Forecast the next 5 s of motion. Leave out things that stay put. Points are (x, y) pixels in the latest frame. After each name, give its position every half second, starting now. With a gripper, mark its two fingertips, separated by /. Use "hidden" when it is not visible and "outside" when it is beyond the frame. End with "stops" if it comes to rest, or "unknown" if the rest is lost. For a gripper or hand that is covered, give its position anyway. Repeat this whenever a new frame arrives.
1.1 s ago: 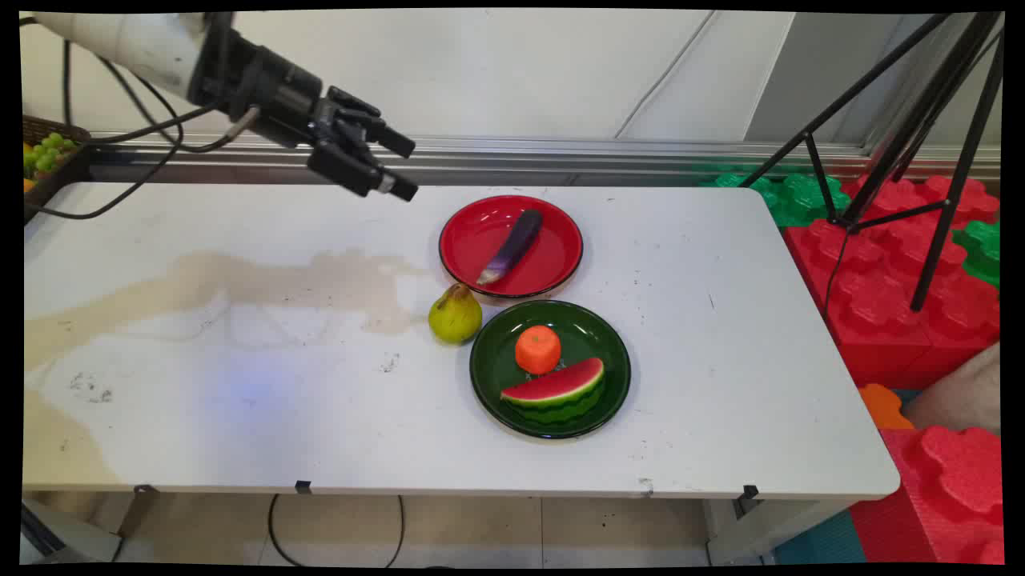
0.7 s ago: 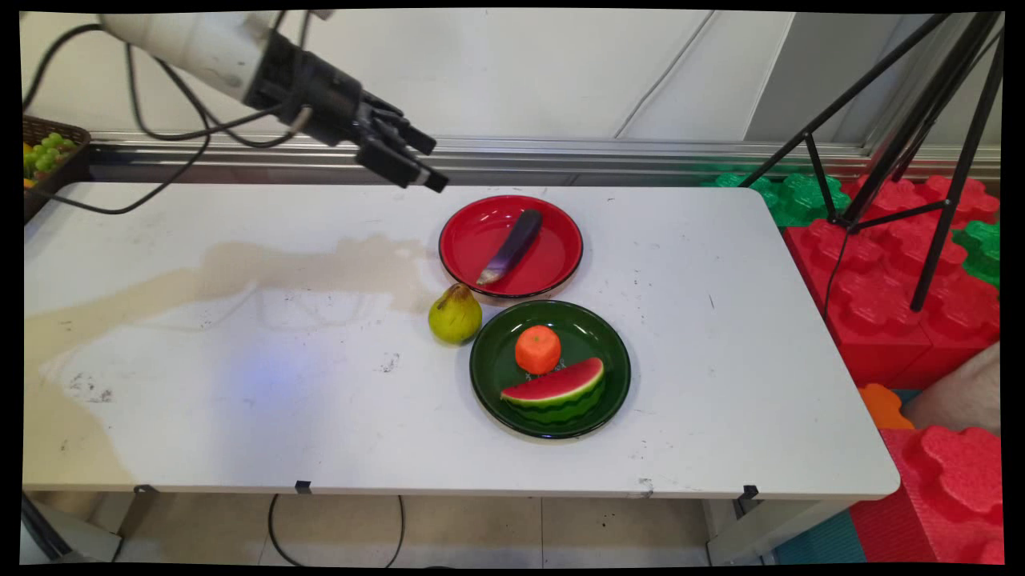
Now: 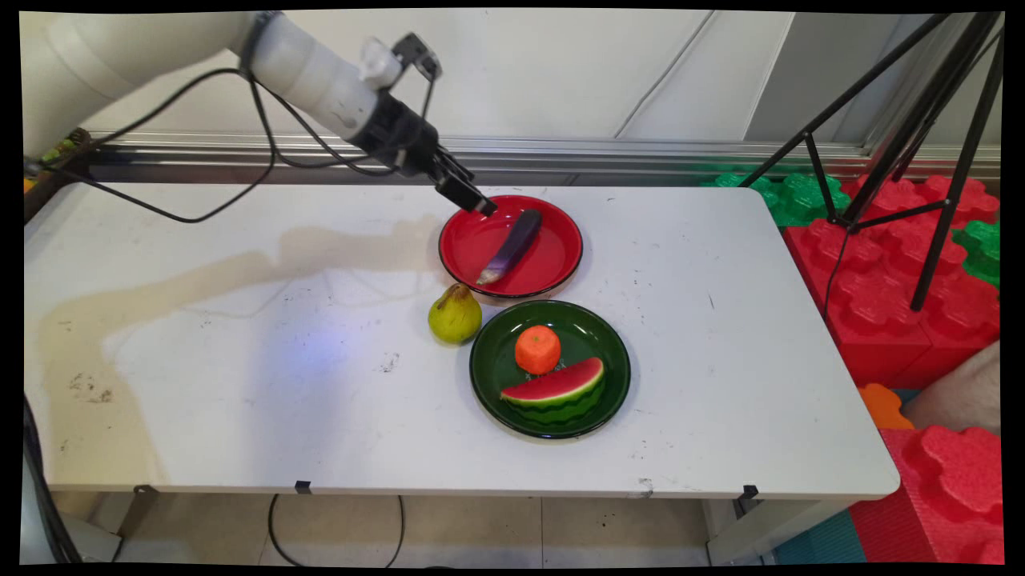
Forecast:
purple eggplant: (511, 246) (511, 246) (511, 246) (511, 246) (512, 246) (514, 244) (516, 238) (515, 223) (505, 195) (476, 185) (436, 187)
black robot gripper: (493, 210)/(472, 181) (506, 229)/(484, 202) (513, 244)/(491, 217) (519, 254)/(497, 228) (519, 257)/(502, 236) (518, 255)/(508, 241) (518, 250)/(509, 235) (515, 234)/(506, 220) (503, 207)/(495, 193) (468, 198)/(464, 183) (421, 200)/(423, 184)

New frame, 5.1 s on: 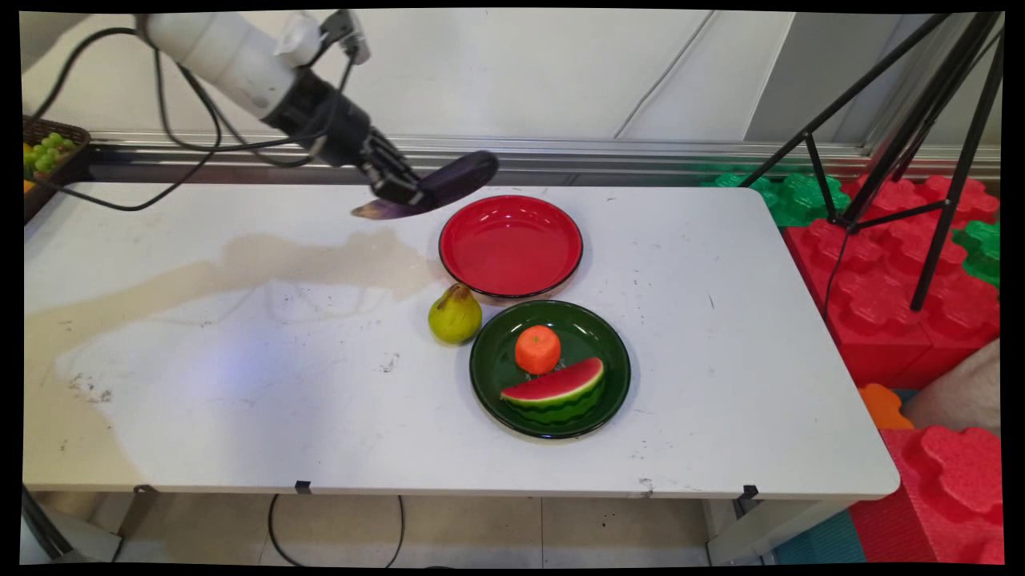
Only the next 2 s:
purple eggplant: (431, 187) (371, 223) (339, 259) (343, 284) (346, 306)
black robot gripper: (415, 200)/(418, 184) (351, 234)/(359, 218) (322, 269)/(331, 253) (327, 291)/(337, 273) (331, 310)/(341, 291)

